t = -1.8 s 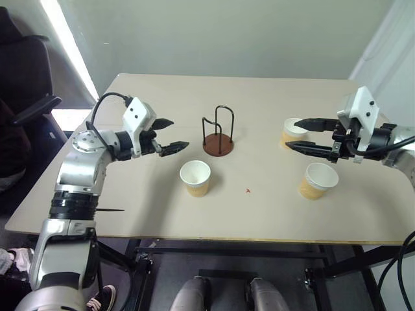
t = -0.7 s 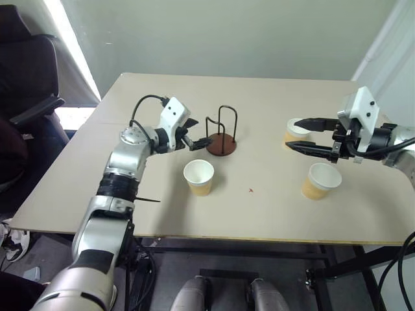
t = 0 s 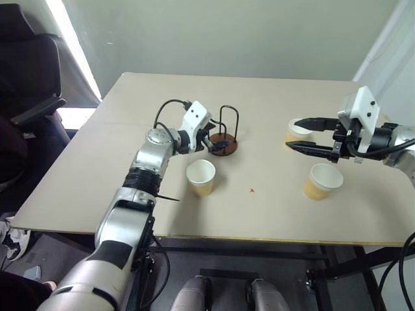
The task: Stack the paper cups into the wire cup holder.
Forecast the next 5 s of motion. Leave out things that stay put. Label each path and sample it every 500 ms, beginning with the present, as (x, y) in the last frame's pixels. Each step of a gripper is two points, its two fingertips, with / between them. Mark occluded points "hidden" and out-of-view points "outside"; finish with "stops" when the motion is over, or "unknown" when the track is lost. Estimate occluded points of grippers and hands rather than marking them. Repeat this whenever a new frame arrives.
wire cup holder with wooden base: (224, 135) (225, 135) (226, 135) (228, 136) (230, 139) (238, 147) (250, 156) (263, 166) stops
left gripper: (216, 126)/(230, 143) (222, 127)/(237, 143) (227, 128)/(243, 143) (234, 129)/(247, 140) (240, 133)/(246, 138) (249, 141)/(251, 144) (262, 153)/(263, 156) (274, 164)/(275, 168) (277, 161)/(278, 179) (272, 157)/(273, 180) (265, 151)/(264, 176)
right gripper: (294, 124)/(285, 143) (294, 124)/(285, 143) (299, 121)/(290, 141) (302, 120)/(293, 140) (303, 120)/(293, 141) (311, 123)/(301, 144) (324, 129)/(314, 149) (338, 135)/(327, 155) (340, 135)/(329, 155) (337, 136)/(326, 156) (332, 137)/(323, 157)

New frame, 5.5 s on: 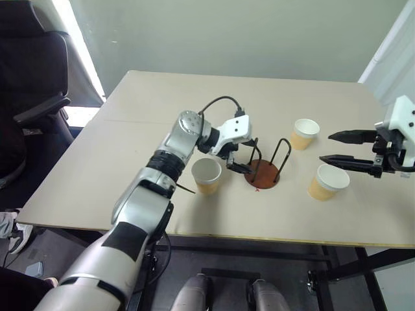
tan paper cup: (304, 135) (304, 134) (301, 133) (298, 133) (298, 133) (297, 134) (296, 135) (289, 120) (281, 105) (275, 116) (274, 132)
left gripper: (258, 146)/(255, 172) (240, 136)/(239, 162) (223, 121)/(225, 146) (210, 110)/(215, 134) (203, 110)/(210, 133) (203, 111)/(210, 135) (204, 112)/(211, 135) (206, 110)/(212, 133) (208, 107)/(214, 131) (212, 107)/(216, 130) (213, 109)/(217, 133)
right gripper: (327, 137)/(319, 157) (327, 129)/(315, 158) (315, 114)/(302, 146) (302, 111)/(292, 137) (301, 126)/(295, 142) (298, 129)/(294, 139) (295, 133)/(293, 136) (290, 122)/(288, 126) (285, 112)/(282, 117) (279, 123)/(277, 128) (279, 139)/(278, 144)

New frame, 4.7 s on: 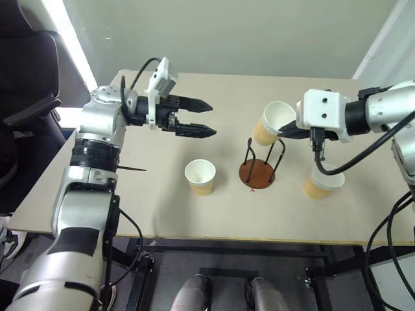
tan paper cup: (274, 123) (275, 138) (263, 161) (261, 160) (264, 160) (264, 160) (262, 161) stops
tan paper cup: (323, 180) (323, 180) (327, 181) (323, 179) (325, 181) (324, 178) (304, 118) (281, 116) (277, 132) (273, 143) (268, 153)
left gripper: (213, 109)/(217, 132) (213, 109)/(217, 133) (215, 113)/(219, 137) (219, 118)/(221, 142) (219, 119)/(221, 143) (217, 117)/(220, 141) (211, 118)/(214, 142) (209, 119)/(212, 144) (209, 119)/(211, 143) (209, 121)/(211, 147) (208, 125)/(208, 151)
right gripper: (278, 130)/(276, 135) (280, 145)/(279, 150) (272, 131)/(271, 154) (322, 161)/(322, 183) (320, 178)/(323, 198) (322, 185)/(322, 190) (306, 130)/(301, 137) (284, 127)/(280, 135) (281, 144)/(277, 150) (274, 137)/(271, 151) (264, 119)/(261, 145)

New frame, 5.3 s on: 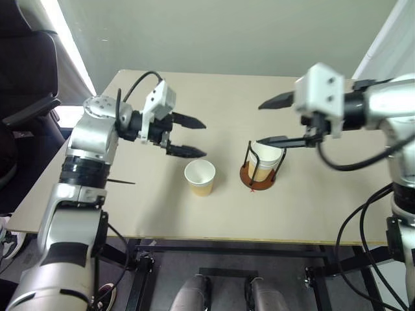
wire cup holder with wooden base: (261, 166) (261, 166) (261, 166) (261, 166) (261, 166) (261, 166) (263, 167) (267, 168) (271, 169) stops
tan paper cup: (263, 164) (263, 163) (263, 163) (263, 163) (263, 163) (264, 164) (265, 165) (270, 166) (274, 167) stops
tan paper cup: (265, 159) (265, 158) (265, 157) (265, 157) (265, 157) (265, 158) (267, 159) (272, 161) (276, 162) stops
tan paper cup: (200, 178) (200, 178) (200, 178) (201, 177) (203, 172) (216, 140) (240, 100) (255, 114) (273, 122) (276, 128) (279, 134)
left gripper: (207, 127)/(207, 154) (203, 150)/(195, 180) (204, 162)/(193, 192) (205, 167)/(196, 190) (204, 173)/(201, 183) (215, 146)/(216, 152) (237, 105)/(241, 111) (253, 118)/(255, 125) (271, 124)/(274, 133) (275, 131)/(276, 139) (279, 137)/(279, 145)
right gripper: (258, 108)/(255, 141) (272, 113)/(268, 147) (284, 121)/(282, 153) (290, 122)/(288, 155) (291, 123)/(289, 156) (292, 127)/(289, 158) (291, 134)/(289, 162) (295, 135)/(290, 163) (298, 137)/(293, 165) (306, 137)/(299, 166) (313, 138)/(305, 166)

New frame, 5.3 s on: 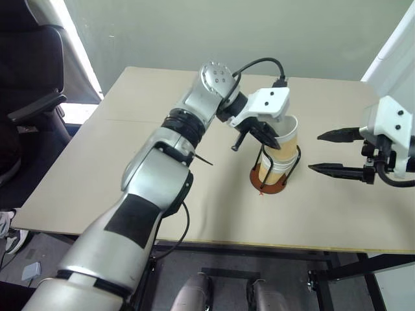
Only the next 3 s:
wire cup holder with wooden base: (273, 169) (272, 169) (272, 169) (271, 168) (266, 167) (262, 165) (260, 165)
tan paper cup: (276, 167) (275, 167) (274, 167) (274, 167) (269, 165) (264, 163) (263, 162)
tan paper cup: (278, 162) (278, 162) (277, 162) (276, 161) (271, 160) (266, 158) (264, 157)
tan paper cup: (281, 138) (279, 144) (279, 151) (278, 156) (273, 155) (267, 153) (266, 153)
left gripper: (281, 141)/(281, 148) (276, 122)/(276, 138) (270, 98)/(272, 122) (250, 70)/(256, 98) (206, 76)/(221, 95) (162, 81)/(185, 91) (146, 84)/(174, 91)
right gripper: (317, 138)/(308, 167) (317, 135)/(308, 163) (316, 133)/(307, 159) (315, 128)/(305, 153) (314, 119)/(299, 138) (312, 109)/(294, 122) (308, 105)/(289, 116)

